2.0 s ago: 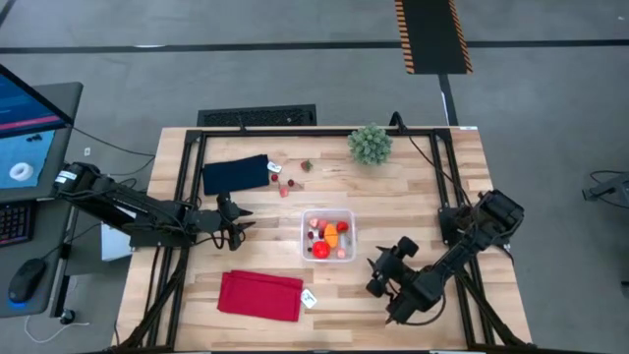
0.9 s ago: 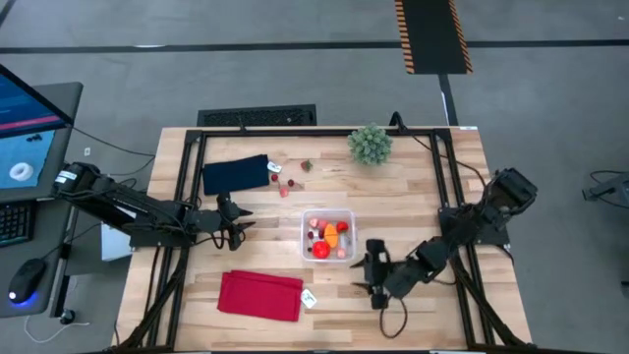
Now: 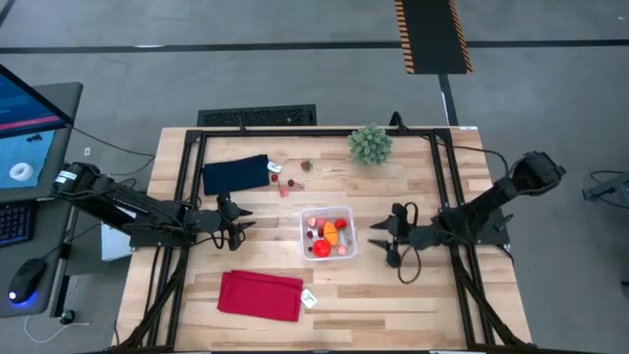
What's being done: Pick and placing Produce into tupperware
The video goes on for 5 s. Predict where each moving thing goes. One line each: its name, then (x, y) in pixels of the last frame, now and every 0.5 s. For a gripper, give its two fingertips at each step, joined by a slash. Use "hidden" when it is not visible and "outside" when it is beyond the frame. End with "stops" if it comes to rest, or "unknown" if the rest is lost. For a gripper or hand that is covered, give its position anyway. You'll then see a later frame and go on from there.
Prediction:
small dark berry: hidden hidden hidden hidden hidden hidden hidden (364, 242) (360, 234) (352, 227) (345, 228)
robot's right gripper: (368, 241)/(370, 228) (366, 226)/(370, 215) (366, 241)/(366, 228) (359, 247)/(358, 235) (353, 250)/(352, 237) (353, 247)/(353, 239) (354, 245)/(354, 241) (364, 245)/(363, 241) (362, 236)/(362, 231) (350, 227)/(350, 222) (341, 232)/(341, 228)

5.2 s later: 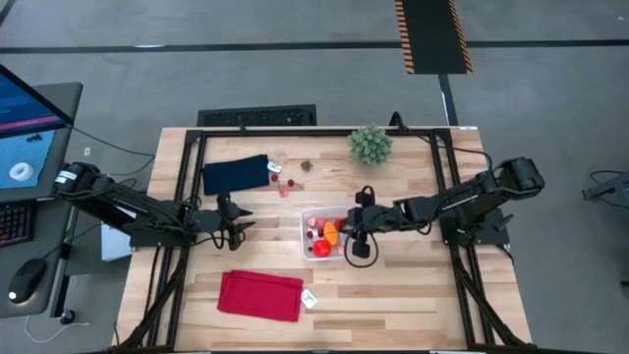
robot's left gripper: (254, 214)/(256, 222) (254, 214)/(256, 222) (254, 214)/(256, 222) (254, 214)/(256, 222) (254, 214)/(256, 222) (254, 214)/(256, 222) (254, 214)/(256, 222) (259, 207)/(261, 211) (255, 197)/(260, 202) (262, 209)/(266, 214) (274, 205)/(280, 212)
robot's right gripper: (339, 231)/(340, 224) (342, 227)/(345, 213) (362, 232)/(362, 218) (375, 226)/(375, 211) (385, 217)/(386, 203) (388, 211)/(390, 197) stops

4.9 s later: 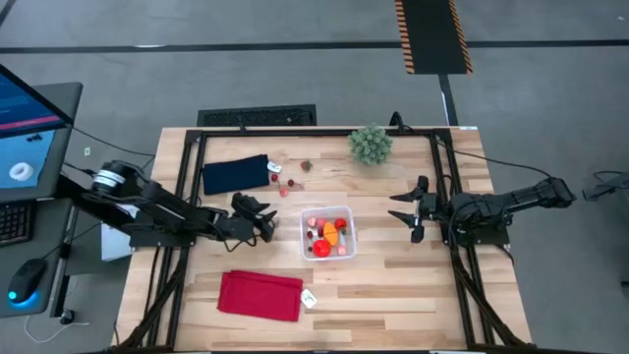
pink strawberry: (284, 192) (284, 192) (284, 192) (284, 192) (284, 192) (284, 192) (286, 194) (289, 200) (292, 218) (291, 245) (290, 271)
robot's left gripper: (271, 205)/(277, 211) (276, 197)/(288, 204) (276, 191)/(287, 197) (280, 189)/(292, 197) (282, 189)/(293, 196) (283, 189)/(291, 194) (285, 191)/(290, 194) (289, 192)/(293, 195) (295, 211)/(298, 216) (300, 242)/(301, 248) (303, 249)/(302, 261)

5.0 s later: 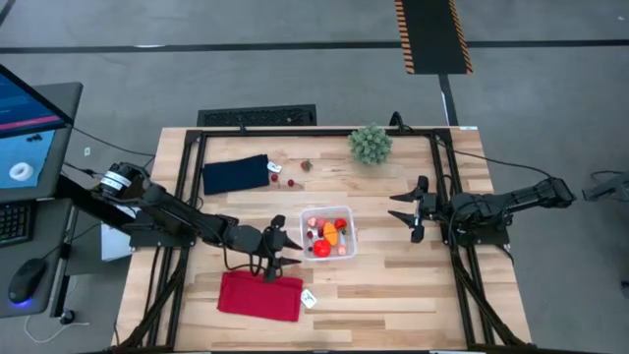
pink strawberry: (290, 271) (284, 266) (282, 254) (282, 253) (282, 253) (282, 253) (281, 245) (286, 236) (291, 226) (307, 227) (316, 233)
robot's left gripper: (303, 249)/(302, 261) (293, 253)/(292, 267) (283, 241)/(285, 255) (280, 241)/(282, 261) (283, 240)/(285, 264) (284, 239)/(287, 259) (285, 242)/(286, 249) (285, 235)/(286, 240) (296, 225)/(296, 230) (317, 225)/(317, 230) (317, 219)/(321, 231)

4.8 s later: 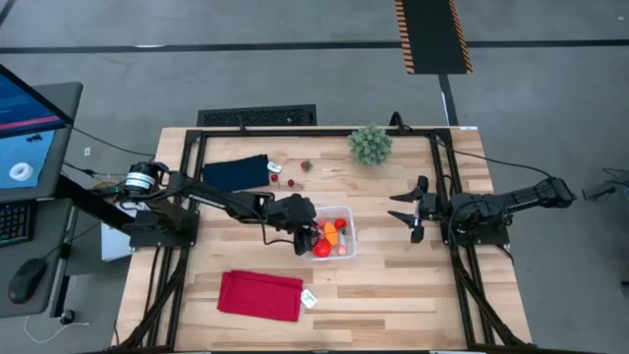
robot's left gripper: (319, 225)/(321, 233) (308, 203)/(318, 216) (278, 186)/(294, 184) (267, 191)/(283, 185) (267, 189)/(282, 184) (270, 186)/(285, 182) (271, 185)/(286, 183) (274, 185)/(279, 184) (275, 187)/(276, 187) (279, 189)/(279, 189) (288, 204)/(288, 204)

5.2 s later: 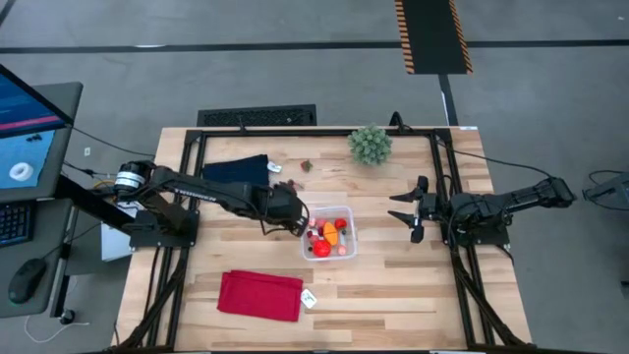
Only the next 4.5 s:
red cherry: hidden (308, 227) (316, 230) (319, 235) stops
robot's left gripper: (293, 214)/(293, 214) (303, 232)/(303, 232) (311, 235)/(311, 235) (311, 230)/(313, 235) (299, 201)/(303, 204) (293, 187)/(297, 188) (294, 191)/(298, 189) (299, 194)/(303, 191) (296, 187)/(299, 184) (297, 196)/(302, 191)

